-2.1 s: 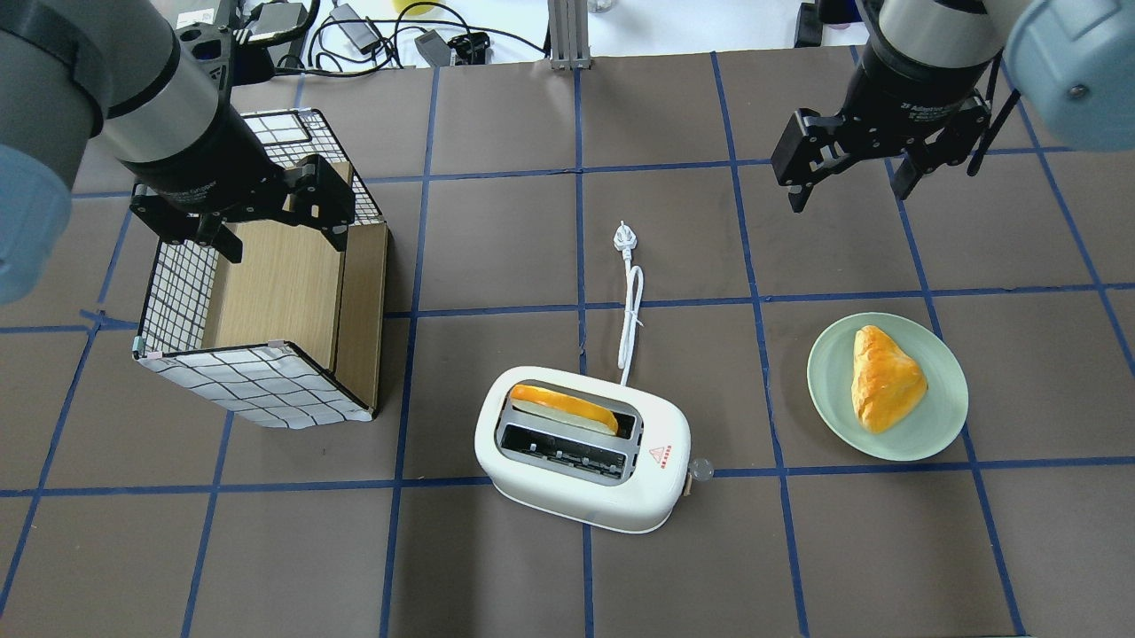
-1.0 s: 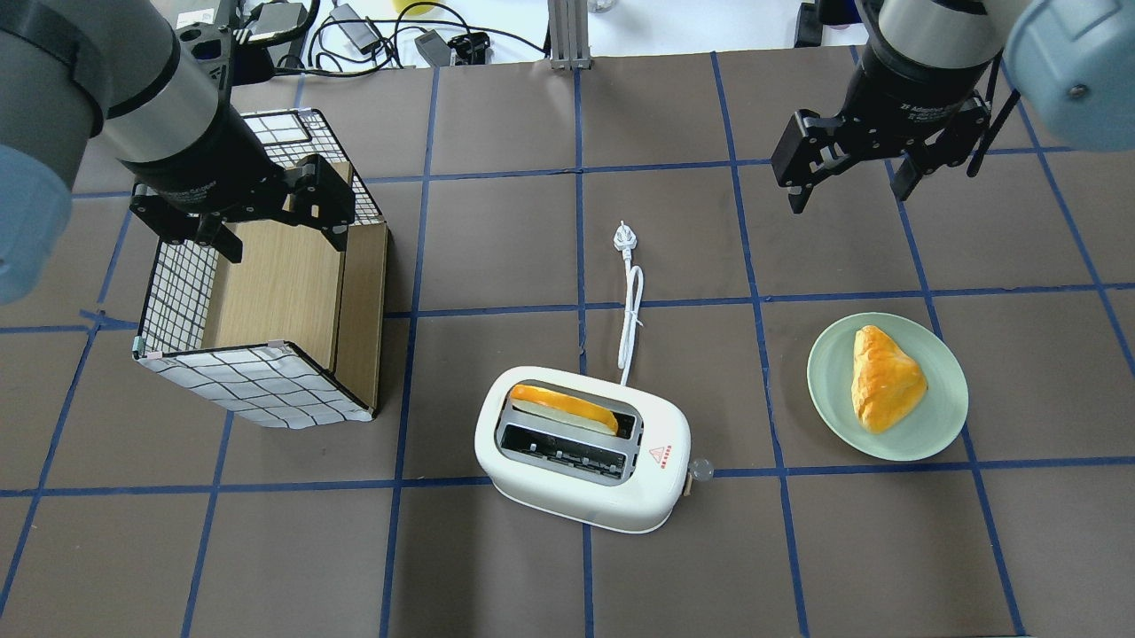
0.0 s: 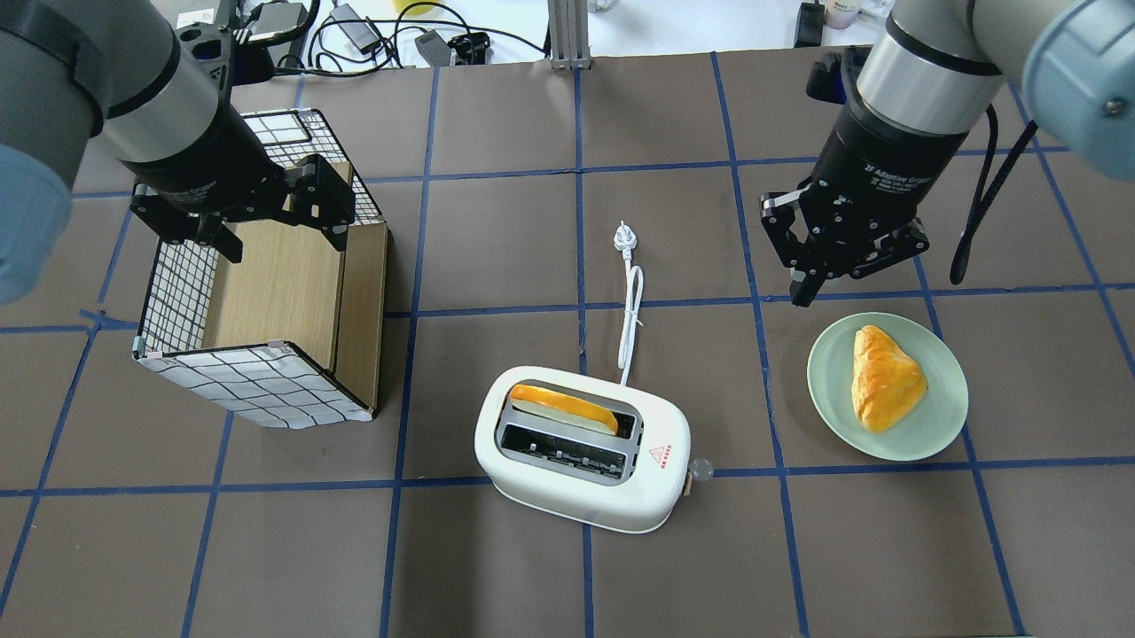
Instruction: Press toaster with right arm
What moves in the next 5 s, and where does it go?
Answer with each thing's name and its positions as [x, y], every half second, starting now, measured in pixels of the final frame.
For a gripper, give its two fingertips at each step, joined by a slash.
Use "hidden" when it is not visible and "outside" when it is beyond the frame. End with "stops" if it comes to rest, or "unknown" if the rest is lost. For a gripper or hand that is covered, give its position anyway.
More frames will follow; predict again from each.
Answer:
robot's right gripper: [797, 299]/[797, 300] [789, 350]/[790, 350] [764, 386]/[764, 386] [721, 411]/[722, 411] [706, 442]/[706, 442] [706, 460]/[707, 460] [709, 480]/[709, 480] [706, 485]/[706, 485] [704, 481]/[704, 481] stops

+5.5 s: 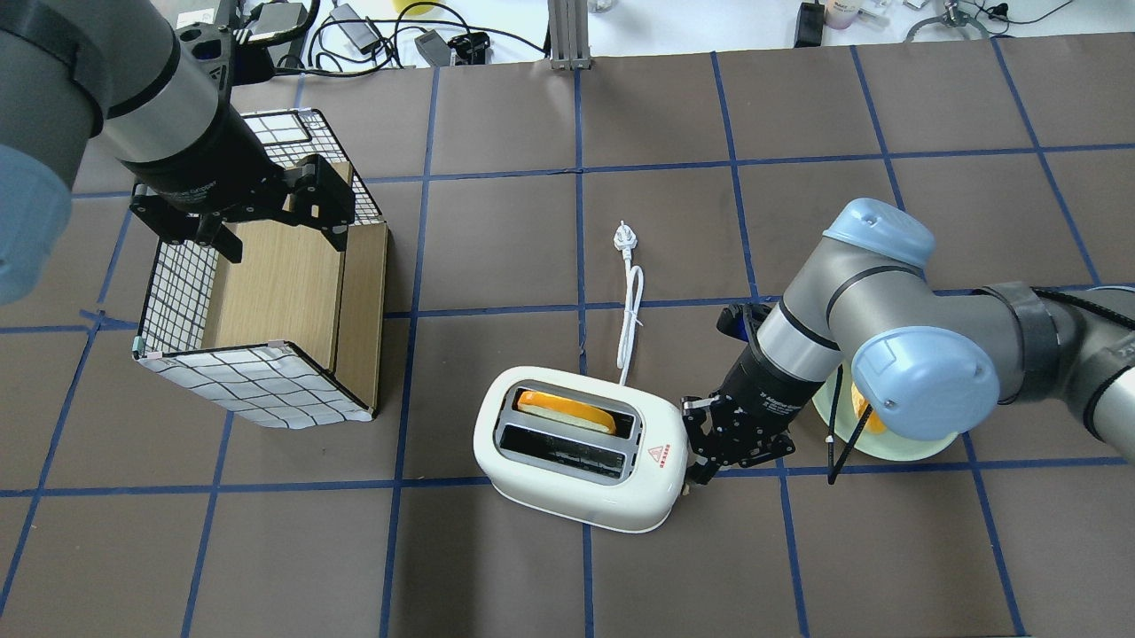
robot's right gripper: [698, 477]/[698, 477] [699, 477]/[700, 477] [703, 446]/[703, 446] [720, 402]/[720, 402] [752, 347]/[756, 348] [768, 274]/[836, 280] [792, 219]/[873, 213] [795, 199]/[892, 185] [800, 195]/[897, 175] [805, 193]/[901, 172] [809, 189]/[909, 179]

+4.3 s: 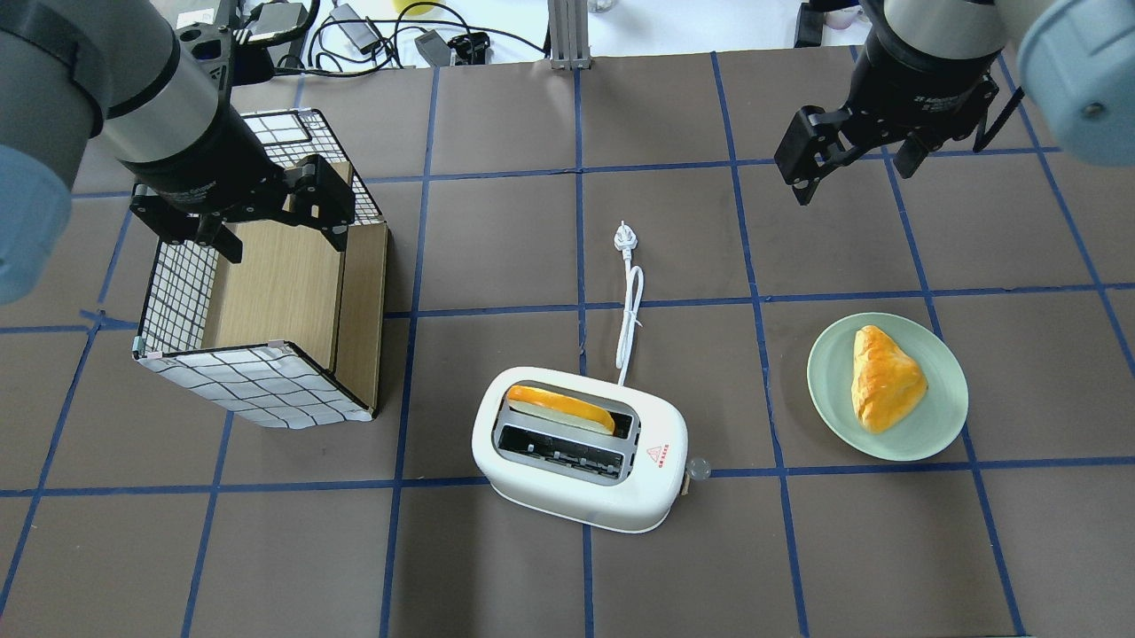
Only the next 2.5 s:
robot's right gripper: [803, 195]/[897, 172] [808, 189]/[908, 178] [818, 188]/[917, 177] [824, 189]/[923, 183] [815, 190]/[914, 186] [803, 192]/[903, 190]

